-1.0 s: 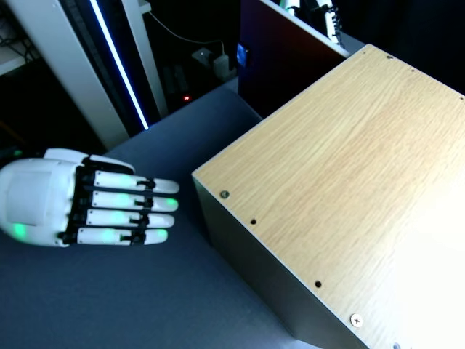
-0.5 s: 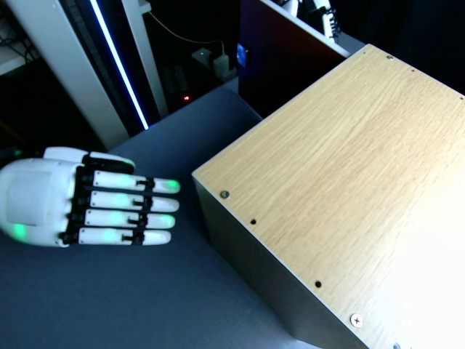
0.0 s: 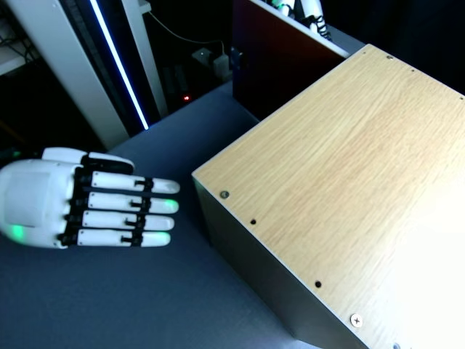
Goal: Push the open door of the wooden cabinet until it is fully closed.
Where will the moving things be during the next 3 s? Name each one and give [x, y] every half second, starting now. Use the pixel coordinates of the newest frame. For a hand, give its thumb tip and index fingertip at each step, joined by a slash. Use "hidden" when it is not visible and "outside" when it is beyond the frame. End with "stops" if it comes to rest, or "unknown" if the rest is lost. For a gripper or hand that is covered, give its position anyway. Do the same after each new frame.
reddish-brown cabinet door: [278, 74] [264, 85] [259, 100] [254, 115] [249, 127] hidden hidden
right robot hand: [272, 23]/[314, 56] [262, 38]/[298, 68] [250, 51]/[286, 80] [239, 65]/[275, 92] [232, 76]/[267, 103] [241, 79]/[277, 107] [244, 64]/[281, 105]

